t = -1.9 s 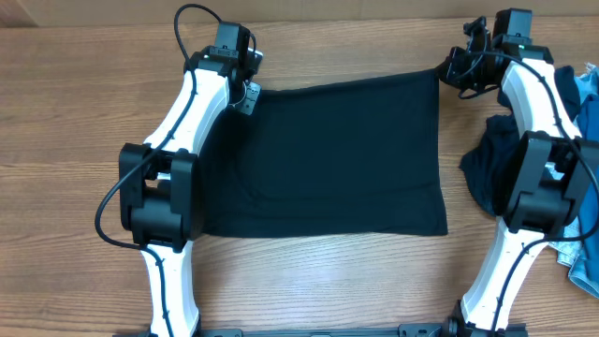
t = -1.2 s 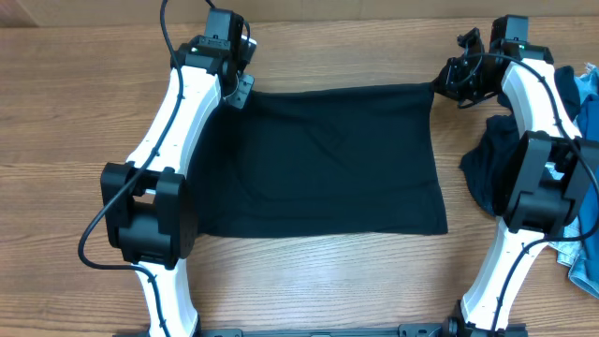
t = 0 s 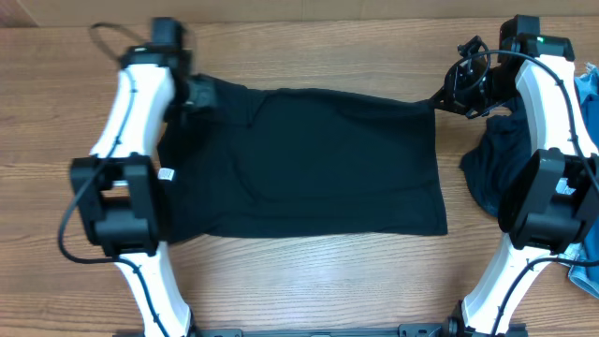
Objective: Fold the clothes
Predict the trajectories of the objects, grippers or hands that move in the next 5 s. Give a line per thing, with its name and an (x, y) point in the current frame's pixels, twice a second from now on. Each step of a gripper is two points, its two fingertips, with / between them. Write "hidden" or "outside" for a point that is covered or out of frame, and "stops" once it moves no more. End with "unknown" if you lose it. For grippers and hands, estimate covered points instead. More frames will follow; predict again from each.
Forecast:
robot's left gripper: (182, 113)/(208, 104) (193, 115)/(211, 99) (180, 118)/(197, 102) (188, 111)/(200, 102) (194, 106)/(194, 106) (182, 88)/(203, 81) (167, 92)/(191, 88) (195, 90)/(206, 89) (196, 98)/(197, 98) (192, 93)/(193, 93) (192, 91)/(192, 91)

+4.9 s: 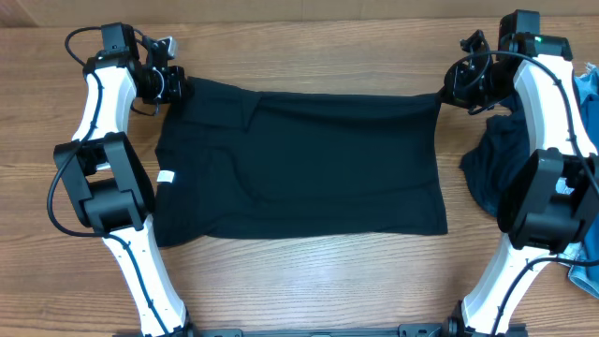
black t-shirt: (297, 163) (296, 164) (296, 170) (297, 178) (297, 186) stops
robot's left gripper: (191, 89)/(192, 89) (196, 82)/(196, 82) (194, 114)/(194, 114) (187, 137)/(188, 136) (186, 145)/(186, 145) (181, 156)/(182, 156) (171, 162)/(185, 156) (163, 96)/(172, 94) (121, 78)/(162, 83) (216, 127)/(230, 125) (231, 153)/(232, 153)
robot's right gripper: (438, 98)/(438, 98) (432, 99)/(432, 99) (435, 135)/(435, 135) (447, 144)/(447, 144) (450, 146)/(450, 146) (452, 151)/(452, 151) (447, 149)/(463, 156) (430, 116)/(443, 123) (448, 76)/(474, 77) (440, 107)/(469, 121) (439, 105)/(468, 119)

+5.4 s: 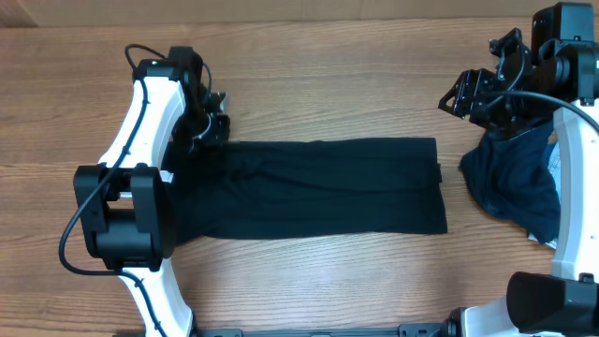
black t-shirt: (298, 189) (298, 189) (298, 189) (298, 189) (298, 189) (298, 189) (290, 189) (283, 190) (275, 190) stops
robot's left gripper: (219, 151)/(225, 151) (229, 183)/(229, 183) (224, 151)/(224, 151) (266, 179)/(266, 179) (255, 193)/(256, 193) (254, 194)/(254, 194) (226, 191)/(226, 191) (253, 176)/(253, 176) (226, 175)/(226, 175) (202, 98)/(203, 98) (66, 108)/(143, 98)
robot's right gripper: (440, 105)/(469, 118) (441, 110)/(470, 122) (442, 112)/(473, 123) (439, 121)/(467, 132) (434, 143)/(444, 148) (425, 187)/(425, 187) (434, 180)/(434, 180) (426, 169)/(426, 169) (430, 171)/(431, 171) (411, 151)/(445, 172) (409, 166)/(434, 183)

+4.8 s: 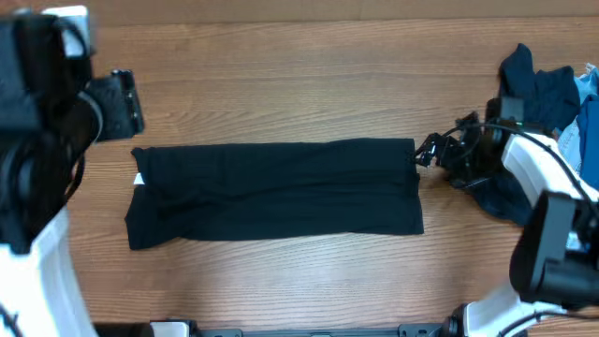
black t-shirt: (274, 190) (274, 190) (274, 190) (279, 191) (305, 192) (322, 187) (294, 189) (274, 191) (266, 191) (258, 191) (254, 191)
robot's left gripper: (81, 96)/(133, 89) (69, 108)/(145, 97) stops
robot's right gripper: (412, 159)/(443, 178) (397, 170)/(418, 185) (394, 177)/(410, 190) (393, 184)/(398, 187) (433, 185)/(433, 185) (429, 160)/(429, 160) (356, 165)/(356, 165) (301, 175)/(301, 175) (262, 183)/(262, 183) (239, 181)/(239, 181) (219, 188)/(219, 188)

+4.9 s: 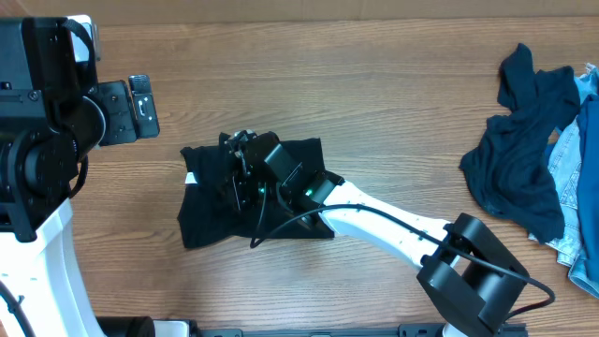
black t-shirt: (255, 191) (254, 191) (253, 192) (252, 193) (252, 194) (252, 194) (267, 189) (302, 177) (323, 169) stops
robot's left gripper: (69, 108)/(145, 98) (69, 108)/(145, 98) (69, 108)/(145, 98) (69, 108)/(145, 98) (69, 108)/(145, 98) (69, 108)/(145, 98) (69, 108)/(145, 98) (69, 108)/(145, 98) (136, 82)/(194, 72) (354, 148)/(354, 148) (332, 151)/(332, 151)
robot's right gripper: (223, 187)/(223, 187) (195, 188)/(220, 177) (268, 178)/(268, 178) (238, 227)/(238, 227) (335, 154)/(362, 160) (301, 185)/(323, 190) (349, 170)/(350, 171) (364, 155)/(365, 155) (368, 155)/(368, 155) (373, 156)/(373, 156) (373, 157)/(373, 157)

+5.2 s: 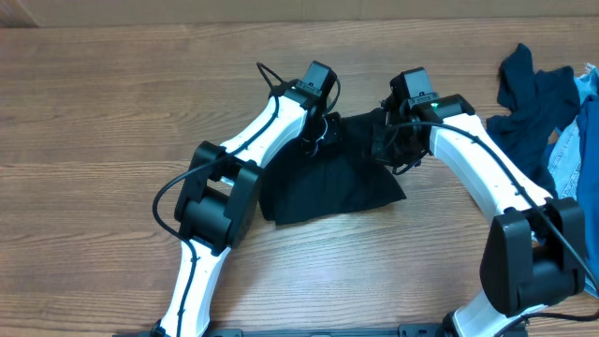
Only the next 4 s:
black t-shirt: (324, 168) (329, 172) (334, 176) (319, 174) (304, 173) (293, 173) (283, 174) (277, 174) (276, 175)
robot's left gripper: (333, 148)/(334, 148) (321, 151)/(326, 150) (330, 166)/(332, 165) (246, 115)/(257, 112) (227, 188)/(235, 186) (235, 192)/(243, 190) (228, 192)/(236, 190) (196, 182)/(208, 178) (224, 129)/(231, 127)
robot's right gripper: (373, 157)/(373, 157) (379, 155)/(379, 155) (377, 160)/(377, 160) (329, 157)/(329, 157) (325, 159)/(325, 159) (299, 156)/(299, 156) (270, 172)/(270, 172) (242, 190)/(264, 185) (240, 195)/(259, 189)

